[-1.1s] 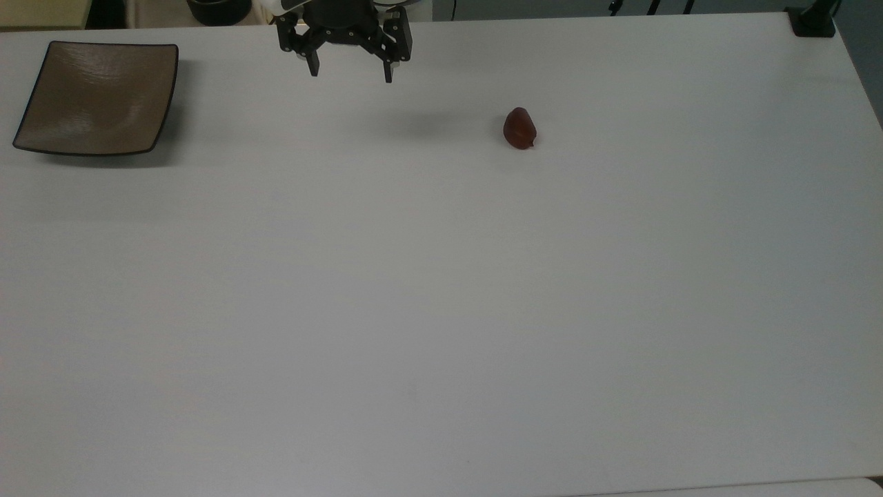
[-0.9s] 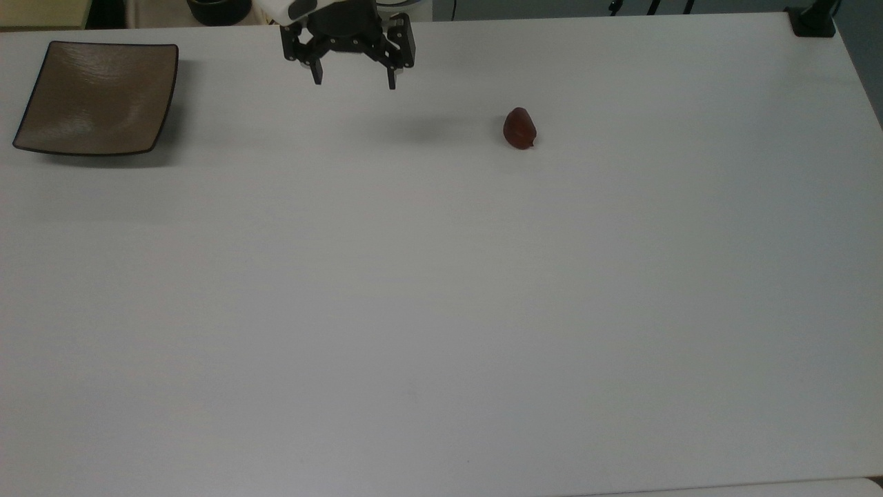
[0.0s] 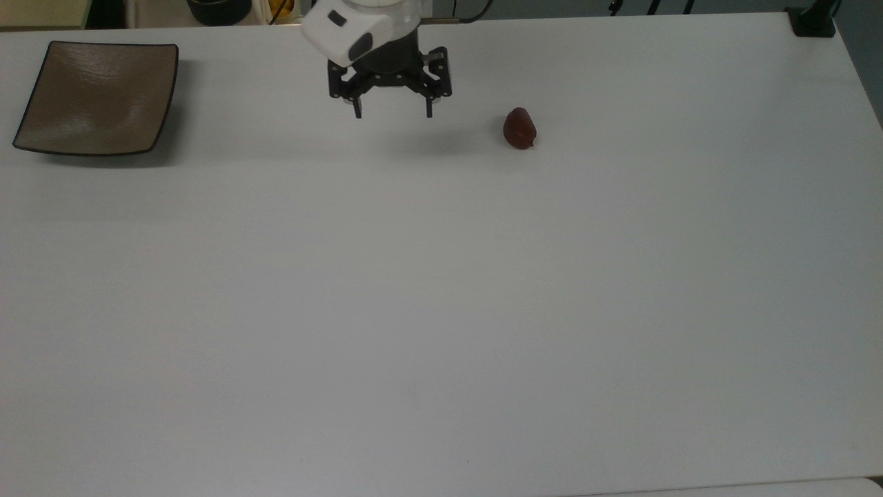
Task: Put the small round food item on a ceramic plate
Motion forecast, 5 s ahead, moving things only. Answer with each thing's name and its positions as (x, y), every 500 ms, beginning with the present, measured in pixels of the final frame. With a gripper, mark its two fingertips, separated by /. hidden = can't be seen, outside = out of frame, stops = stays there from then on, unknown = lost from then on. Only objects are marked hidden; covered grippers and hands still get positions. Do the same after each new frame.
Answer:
small dark red fruit: (520, 128) (520, 128) (520, 128) (520, 128) (520, 128) (521, 131) (509, 126) (431, 131) (295, 123) (161, 101) (102, 90)
gripper: (360, 111)/(425, 110) (412, 106)/(473, 99) (467, 96)/(523, 83) (484, 126)/(537, 113) (495, 134)/(544, 122) (513, 133)/(527, 130) (503, 126)/(512, 124) (425, 128)/(434, 127) (284, 129)/(296, 129) (145, 103)/(160, 103) (88, 91)/(139, 92)

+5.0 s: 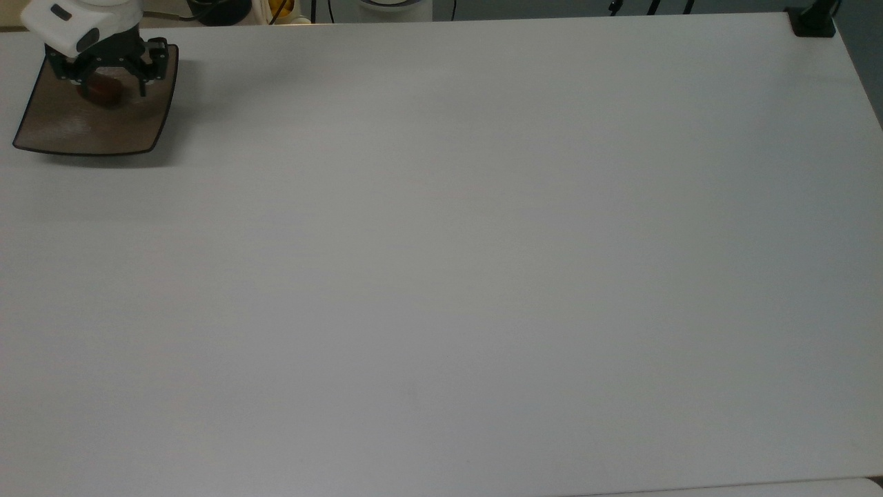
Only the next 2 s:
gripper: (87, 91)/(140, 92) (86, 83)/(155, 86) outside (263, 23)/(335, 29) (299, 62)/(370, 67)

